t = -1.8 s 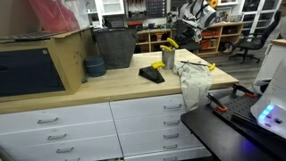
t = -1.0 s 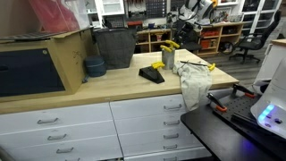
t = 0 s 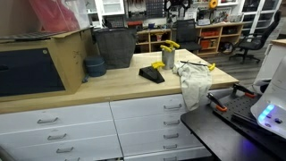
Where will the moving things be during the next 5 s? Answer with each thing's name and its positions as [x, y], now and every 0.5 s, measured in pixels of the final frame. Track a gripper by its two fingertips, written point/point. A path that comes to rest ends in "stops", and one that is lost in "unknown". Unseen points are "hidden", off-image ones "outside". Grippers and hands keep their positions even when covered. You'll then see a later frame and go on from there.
gripper: [183, 17]/[169, 18] [178, 25]/[165, 30] [173, 36]/[162, 41] [168, 37]/[157, 41] [175, 39]/[165, 43] [177, 40]/[170, 45] [175, 40]/[172, 45] [171, 44]/[170, 47] [172, 46]/[171, 47] [174, 46]/[172, 47] [175, 45]/[173, 45]

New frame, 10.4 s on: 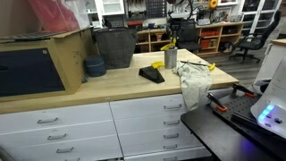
gripper: [176, 42]/[173, 42] [175, 44]/[173, 43] [174, 44]/[172, 44] [174, 45]/[171, 45] [176, 45]/[167, 46] [177, 42]/[165, 43] [181, 35]/[169, 36] [185, 35]/[174, 35] [188, 43]/[177, 43] [185, 40]/[175, 40] [181, 40]/[171, 39]

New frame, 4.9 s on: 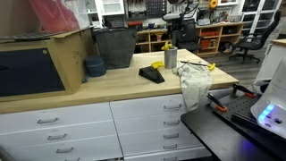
gripper: [182, 40]/[172, 39] [181, 40]/[171, 39] [177, 40]/[167, 39] [169, 40]/[160, 39] [174, 42]/[164, 43] [178, 42]/[168, 44] [185, 42]/[173, 45] [181, 41]/[171, 43] [176, 42]/[167, 42] [176, 46]/[167, 45] [172, 46]/[164, 45]

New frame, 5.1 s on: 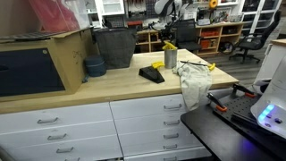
large yellow T-handle hex key: [170, 52] [170, 52] [170, 52] [170, 52] [170, 52] [170, 52] [171, 51] [170, 47] [168, 43] [169, 41] [169, 33]
gripper: [171, 45]/[163, 44] [168, 45]/[164, 45] [169, 46]/[166, 45] [169, 46]/[166, 46] [169, 47]/[163, 47] [167, 47]/[165, 47] [167, 47]/[165, 47] [167, 38]/[165, 38] [168, 35]/[165, 35] [168, 34]/[166, 34] [169, 23]/[167, 22]

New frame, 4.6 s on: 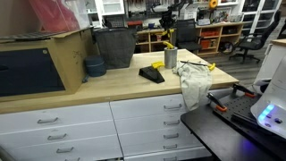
large yellow T-handle hex key: [169, 41] [168, 32] [168, 22] [158, 25] [152, 31] [153, 36] [154, 42] [156, 45] stops
gripper: [168, 33]/[166, 33] [169, 20]/[168, 19] [167, 14]/[165, 13] [157, 17]/[156, 16] [152, 24]/[151, 23] [149, 29]/[148, 28] [153, 34]/[151, 33] [155, 38]/[152, 38] stops

